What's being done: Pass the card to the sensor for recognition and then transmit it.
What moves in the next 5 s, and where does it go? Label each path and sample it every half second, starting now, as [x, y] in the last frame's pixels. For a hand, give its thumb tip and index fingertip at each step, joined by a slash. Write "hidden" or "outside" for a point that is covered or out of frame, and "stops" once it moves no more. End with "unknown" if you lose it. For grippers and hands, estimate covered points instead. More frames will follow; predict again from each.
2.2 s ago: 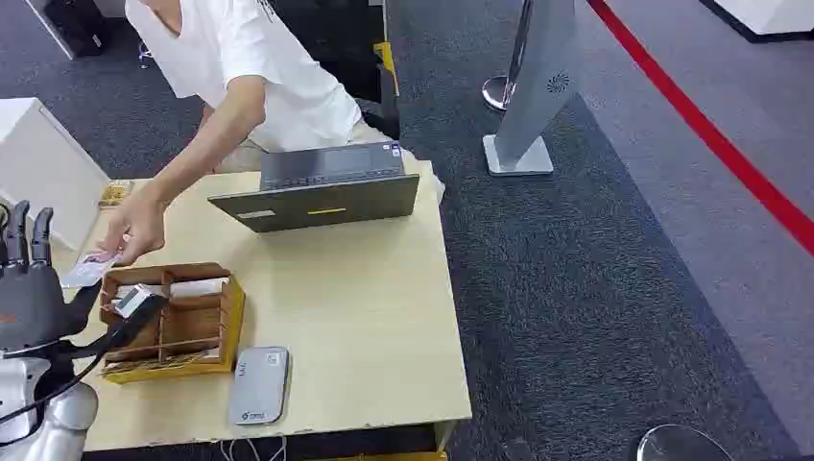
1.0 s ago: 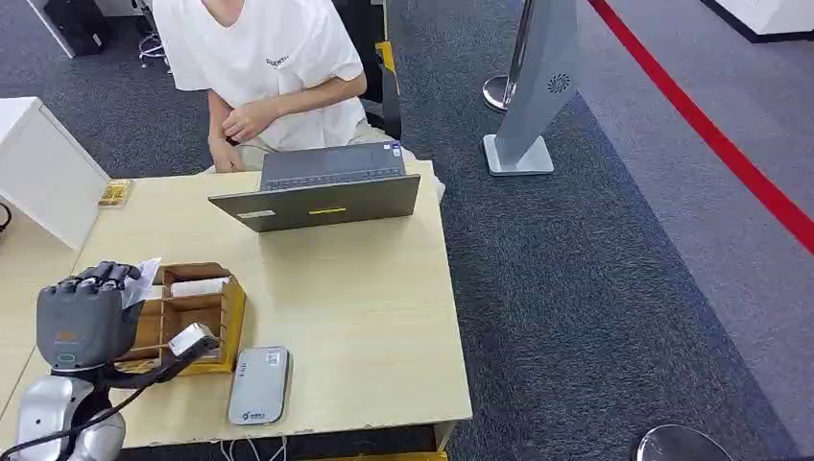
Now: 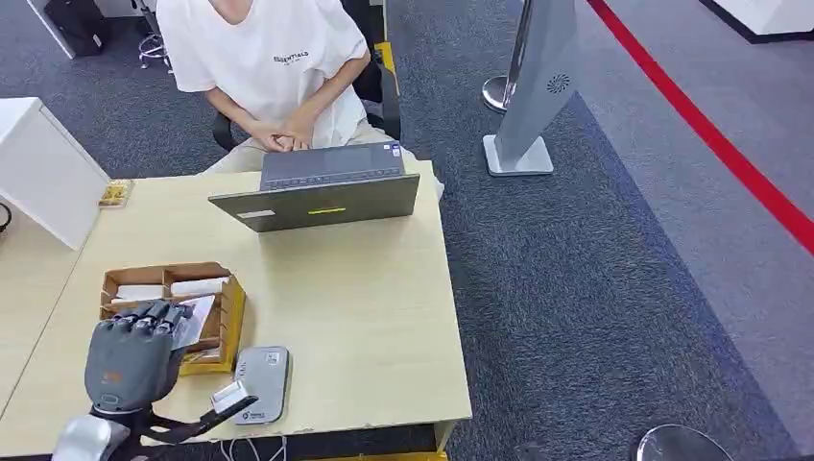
white ID card: [189, 322] [238, 346] [245, 357] [252, 367] [243, 352] [211, 300] [188, 270] [182, 260] [191, 242] [203, 222] [213, 206]
robot hand: [184, 327]/[189, 311] [234, 350]/[240, 335] [240, 359]/[246, 345] [246, 368]/[252, 355] [237, 354]/[243, 340] [206, 305]/[212, 289] [183, 273]/[188, 256] [173, 278]/[174, 211] [176, 322]/[169, 244] [181, 374]/[166, 298] [184, 412]/[161, 339]
human hand on the left: [282, 135]/[282, 152] [284, 132]/[280, 152] [279, 132]/[275, 152] [275, 132]/[271, 152] [273, 137]/[268, 154] [276, 147]/[268, 162] [276, 150]/[267, 166] [275, 150]/[267, 167] outside outside outside
human hand on the right: [279, 132]/[285, 150] [275, 132]/[284, 150] [271, 133]/[279, 151] [268, 133]/[274, 151] [249, 141]/[253, 163] [208, 158]/[207, 191] [173, 171]/[186, 228] [173, 172]/[176, 231] [181, 182]/[184, 226] [188, 195]/[195, 218] [197, 195]/[207, 202]

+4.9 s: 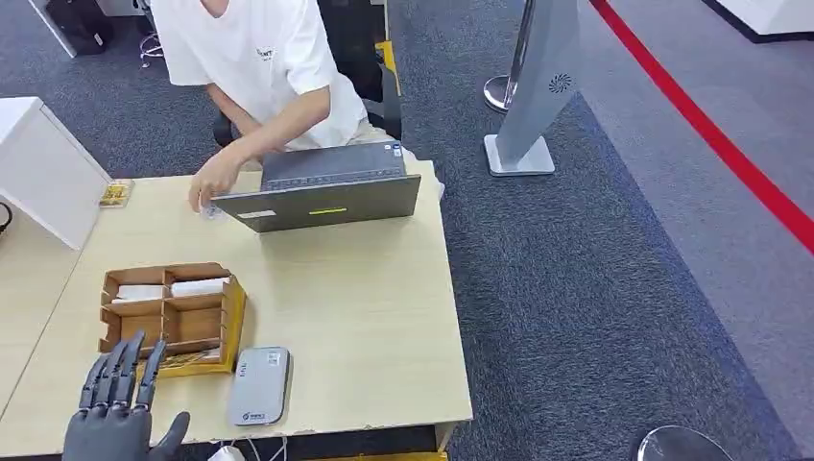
yellow printed card: [170, 363] [173, 363] [176, 363] [178, 363] [178, 363] [178, 363] [181, 360] [163, 327] [149, 293] [147, 254] [146, 215]
robot hand: [184, 415]/[163, 341] [180, 402]/[154, 331] [176, 388]/[146, 321] [172, 374]/[137, 311] [174, 372]/[152, 329] [176, 370]/[166, 347] [179, 368]/[173, 354] [159, 335]/[156, 322] [139, 304]/[136, 286] [123, 275]/[104, 233] [107, 247]/[71, 179]
human hand on the right: [195, 205]/[205, 211] [209, 155]/[215, 163] [223, 105]/[226, 115] [237, 55]/[237, 67] [233, 46]/[232, 58] [230, 37]/[228, 48] [232, 33]/[230, 46] [226, 75]/[224, 97] [216, 114]/[214, 142] [191, 143]/[191, 163] [166, 172]/[168, 184]

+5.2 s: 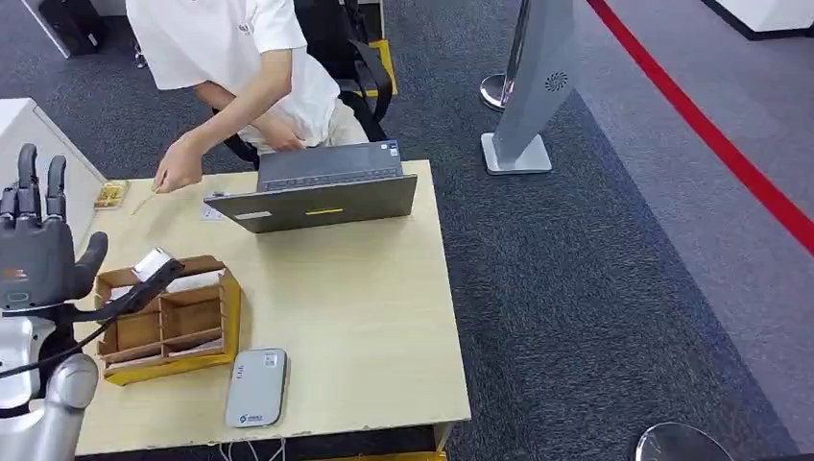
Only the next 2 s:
yellow printed card: [145, 200] [160, 206] stops
human hand on the left: [303, 141]/[298, 153] [294, 135]/[287, 148] [306, 117]/[302, 131] [310, 120]/[307, 134] [310, 126]/[308, 141]
human hand on the right: [156, 183]/[159, 192] [202, 124]/[208, 134] [276, 104]/[277, 124] [294, 106]/[297, 127] [298, 108]/[303, 130]

